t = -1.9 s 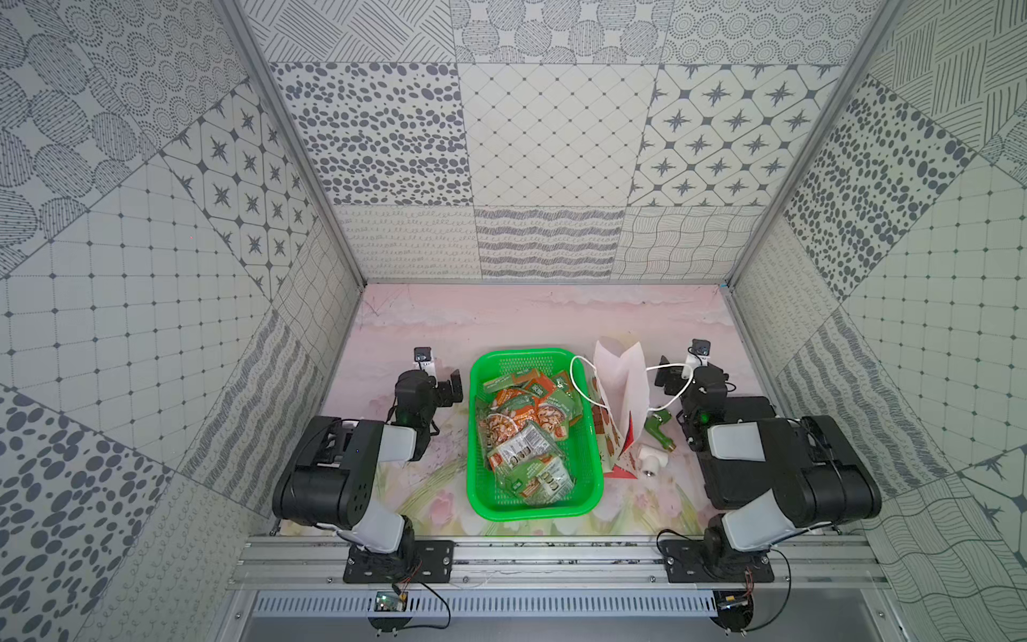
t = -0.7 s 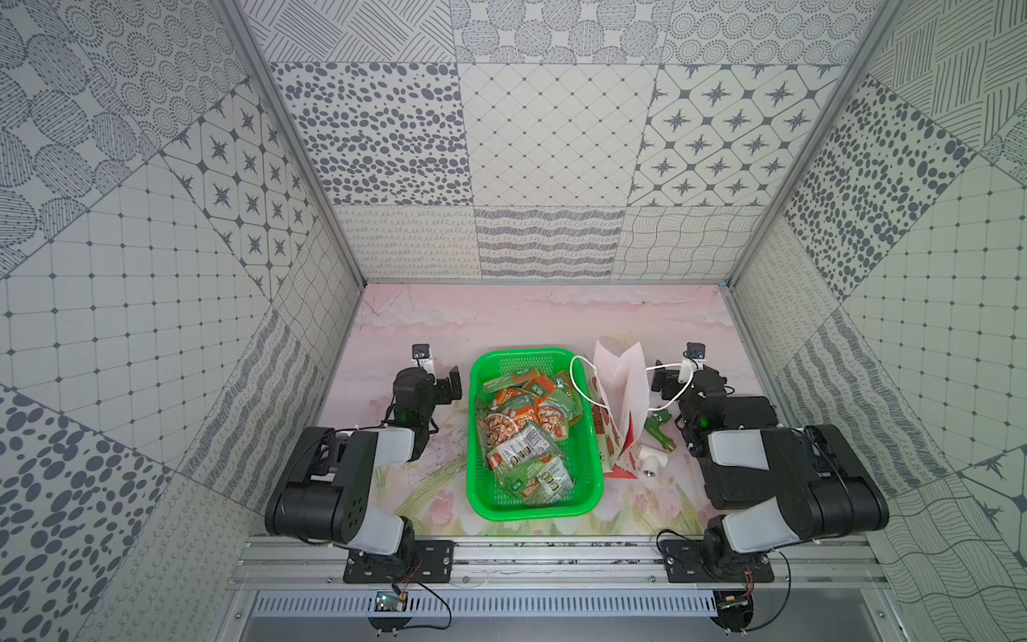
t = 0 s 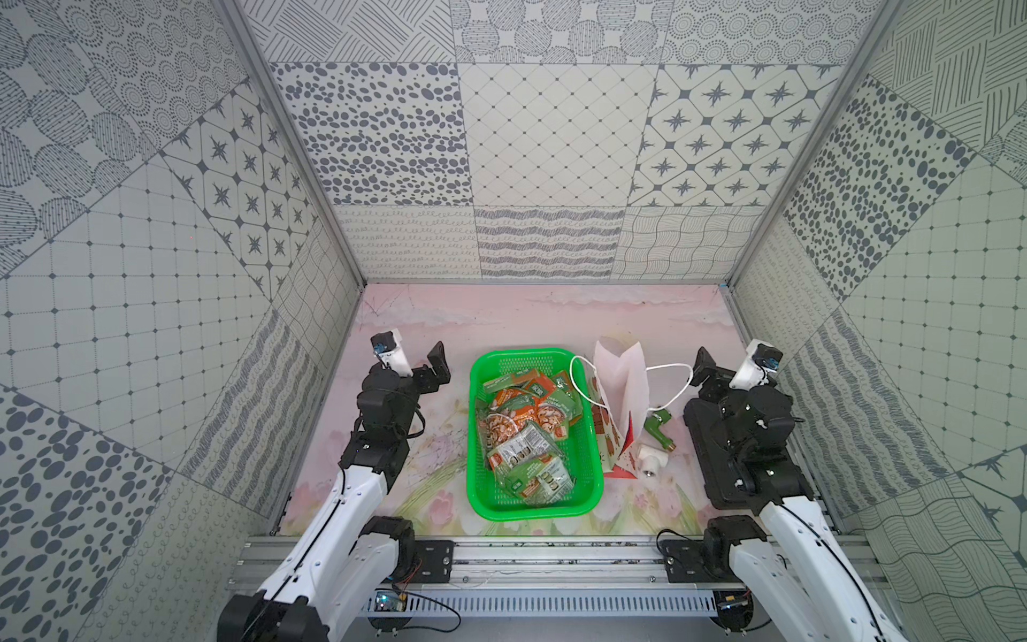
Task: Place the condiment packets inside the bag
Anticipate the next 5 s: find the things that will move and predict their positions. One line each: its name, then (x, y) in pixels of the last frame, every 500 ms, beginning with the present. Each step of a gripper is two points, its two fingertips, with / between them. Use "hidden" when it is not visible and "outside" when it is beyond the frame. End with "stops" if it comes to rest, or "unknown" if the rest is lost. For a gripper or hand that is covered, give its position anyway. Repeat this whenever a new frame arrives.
red and white paper gift bag: (621, 404) (621, 404) (621, 404) (621, 404) (623, 404) (623, 396) (621, 379) (618, 361) (611, 350) (614, 346) (618, 345)
robot's left gripper: (400, 352)/(440, 344) (418, 372)/(447, 360) (434, 390)/(454, 374) (484, 378)/(504, 365) (558, 384)/(582, 383) (585, 375)/(586, 375) (562, 346)/(563, 346) (548, 333)/(549, 333) (538, 321)/(539, 322) stops
robot's right gripper: (700, 350)/(744, 362) (687, 383)/(721, 391) (702, 385)/(732, 392) (670, 369)/(692, 375) (658, 372)/(665, 375) (666, 358)/(667, 358) (687, 343)/(688, 344) (687, 325)/(689, 326) (673, 322)/(675, 322) (680, 326)/(681, 327) (688, 323)/(689, 323)

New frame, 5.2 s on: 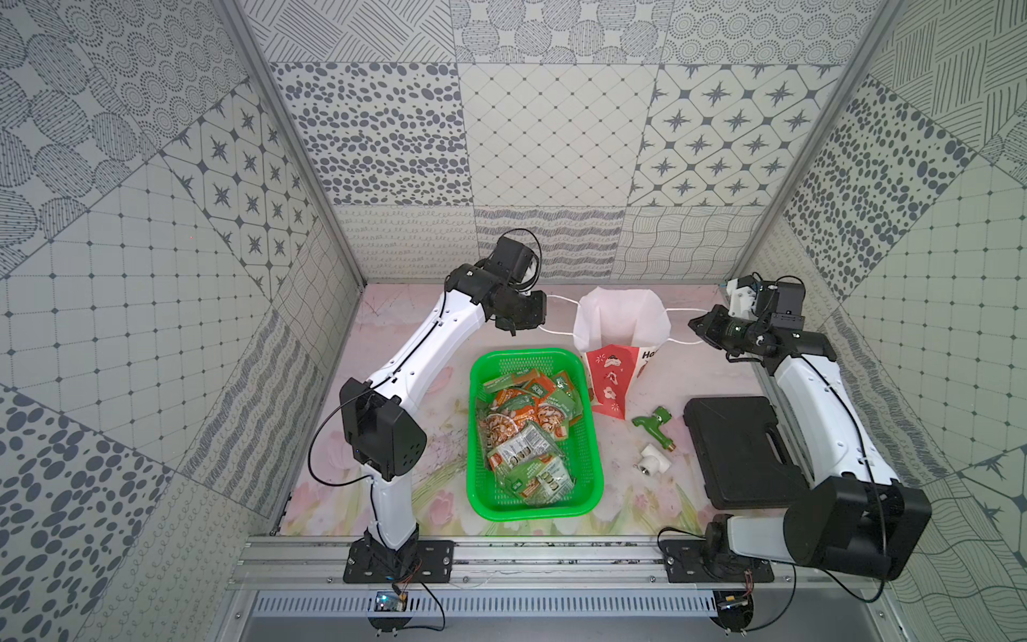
green condiment packet: (538, 478) (538, 478) (538, 478) (538, 478) (538, 478) (538, 478) (538, 478) (538, 478) (538, 473) (548, 445) (576, 393)
robot's left gripper: (541, 321)/(542, 321) (544, 303)/(545, 303) (541, 311)/(542, 311) (540, 320)/(541, 320) (544, 326)/(564, 320) (525, 349)/(553, 342) (515, 424)/(555, 429) (529, 453)/(552, 462) (540, 458)/(541, 459) (546, 427)/(547, 427) (578, 369)/(579, 369)

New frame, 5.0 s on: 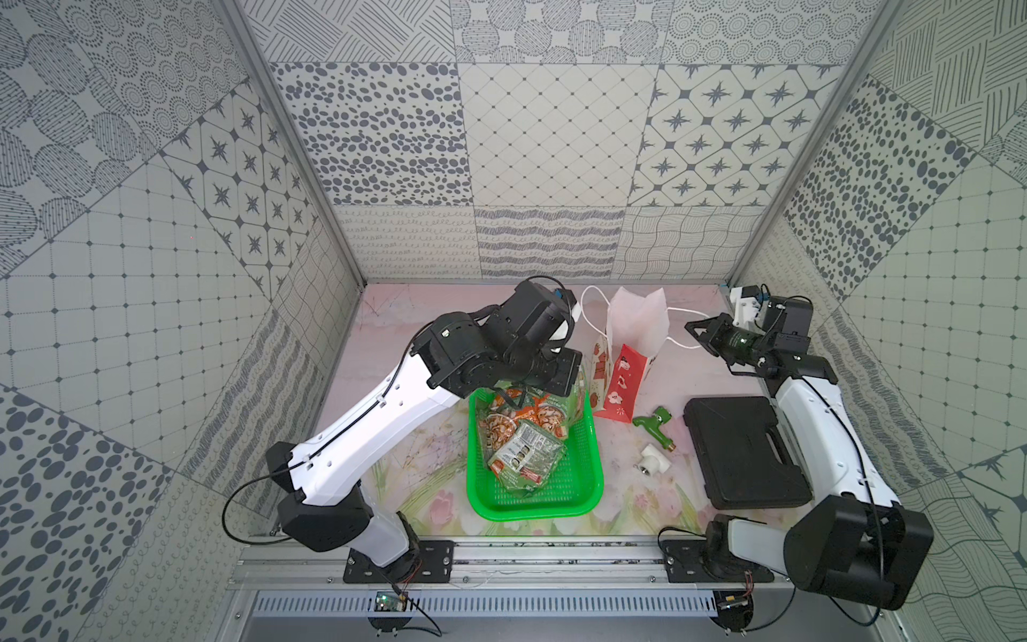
green condiment packet: (573, 396) (623, 348) (644, 323) (640, 331) hidden hidden hidden hidden hidden hidden hidden
green condiment packet: (513, 388) (513, 388) (513, 388) (513, 388) (513, 388) (513, 388) hidden (514, 388) (515, 387) (527, 368) (553, 339)
robot's left gripper: (574, 375)/(575, 376) (628, 314)/(630, 314) (646, 294)/(647, 294) (631, 299)/(655, 301) (590, 324)/(628, 331) (527, 370)/(571, 380) (511, 378)/(553, 392) (507, 373)/(539, 387) (522, 373)/(523, 373) (526, 353)/(527, 353) (542, 339)/(543, 339)

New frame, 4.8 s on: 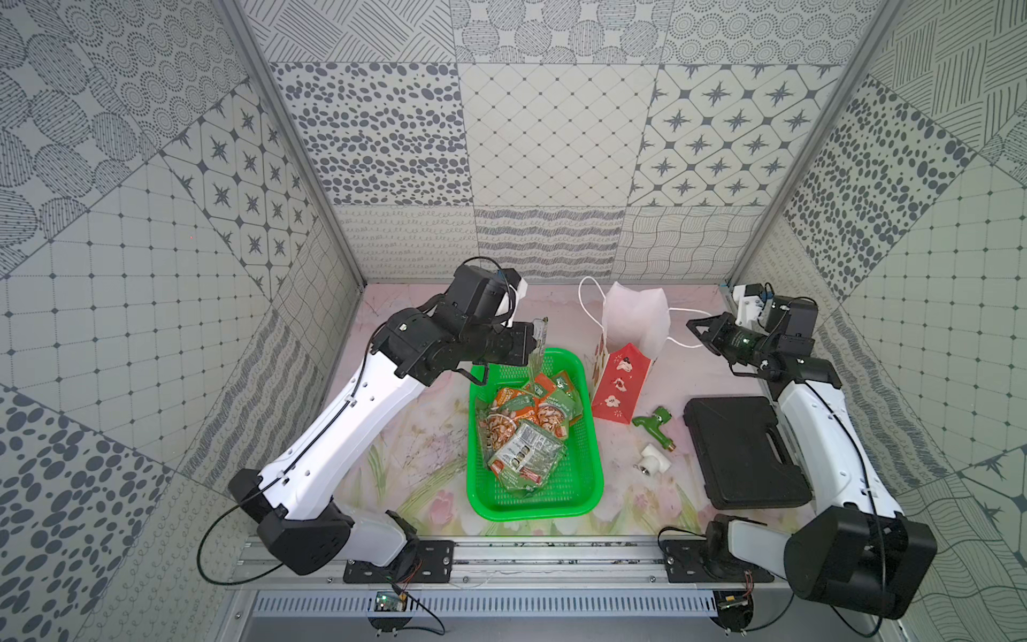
green condiment packet: (538, 351) (585, 315) (627, 294) (645, 294) hidden hidden hidden hidden hidden hidden hidden
robot's left gripper: (534, 345)/(535, 345) (572, 311)/(573, 311) (635, 273)/(636, 273) (642, 294)/(643, 293) (624, 305)/(653, 298) (544, 359)/(581, 363) (489, 397)/(527, 401) (470, 406)/(508, 407) (464, 403)/(502, 401) stops
robot's right gripper: (689, 323)/(689, 324) (689, 323)/(689, 324) (689, 323)/(689, 324) (689, 323)/(689, 324) (689, 323)/(689, 324) (683, 323)/(687, 327) (669, 337)/(687, 348) (617, 400)/(640, 396) (556, 452)/(581, 431) (541, 449)/(562, 433) (536, 456)/(546, 449)

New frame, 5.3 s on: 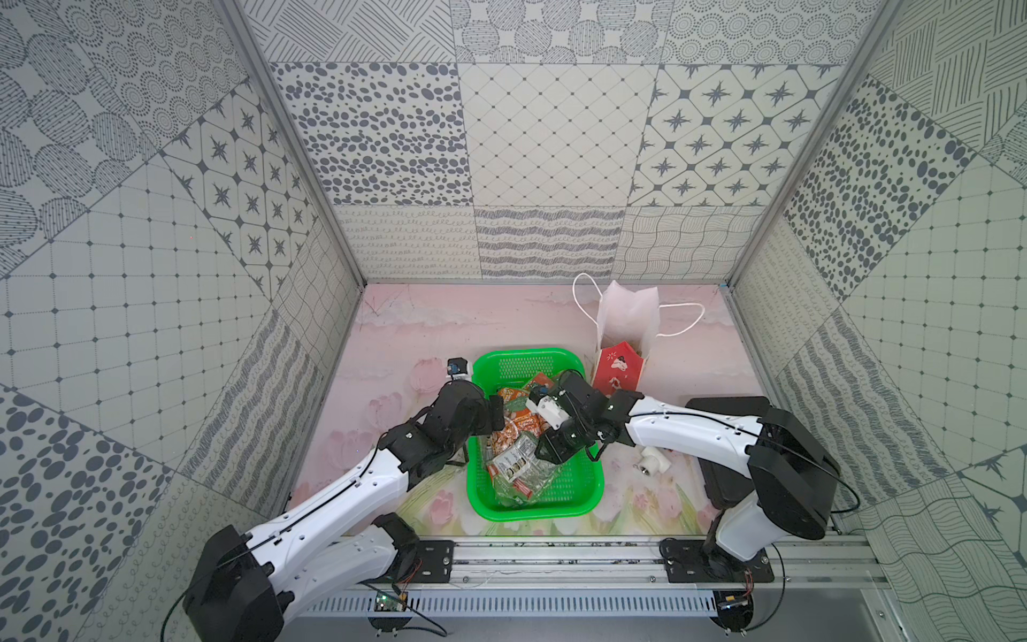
green condiment packet with white label: (523, 467) (520, 470) (518, 469) (535, 432) (553, 393) (595, 339) (642, 312) (645, 320) hidden hidden hidden
robot's right gripper: (535, 456)/(545, 450) (533, 466)/(545, 457) (526, 462)/(533, 457) (521, 461)/(522, 460) (547, 418)/(549, 416) (617, 342)/(619, 342) (667, 312)/(670, 312) (651, 321)/(653, 321) (636, 324)/(655, 325) (653, 361)/(678, 359) (659, 390)/(683, 388)

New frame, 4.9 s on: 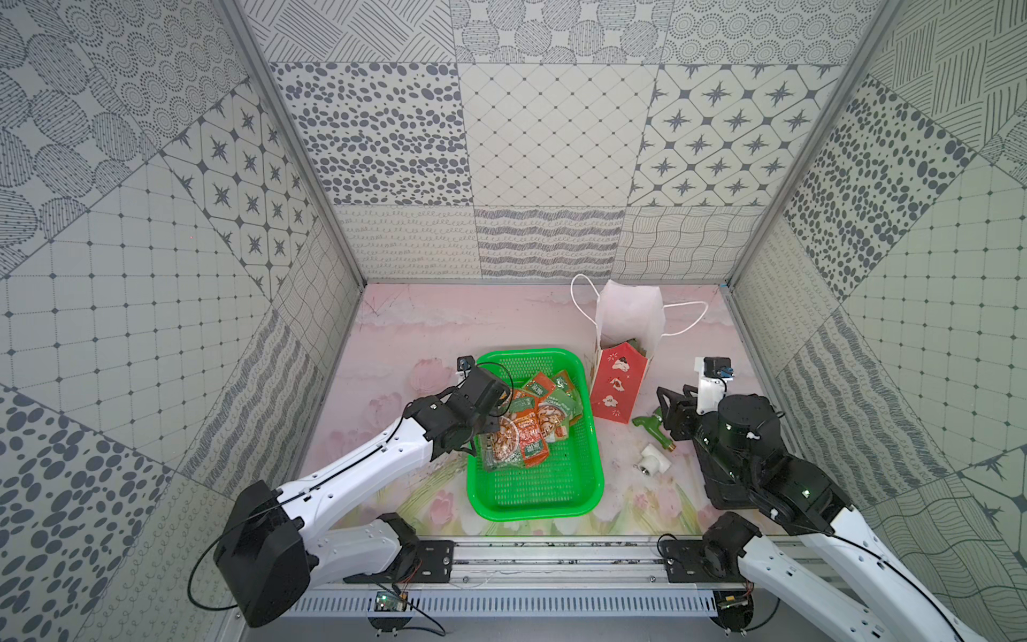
clear and green condiment packet: (501, 440) (501, 435) (527, 397) (567, 346) (622, 305) hidden hidden hidden hidden hidden hidden
robot's left gripper: (472, 412)/(490, 410) (488, 406)/(489, 406) (488, 367)/(489, 366) (539, 316)/(540, 316) (625, 280)/(626, 280) (659, 274)/(660, 274) (623, 281)/(658, 285) (544, 348)/(583, 357) (490, 392)/(529, 399) (471, 396)/(509, 398) (472, 394)/(509, 395)
robot's right gripper: (658, 389)/(683, 388) (656, 389)/(681, 388) (653, 400)/(694, 401) (654, 404)/(695, 406) (645, 403)/(685, 404) (642, 403)/(682, 403) (636, 404)/(675, 403) (623, 410)/(656, 403) (579, 432)/(600, 417) (539, 449)/(556, 439) (522, 459)/(538, 451)

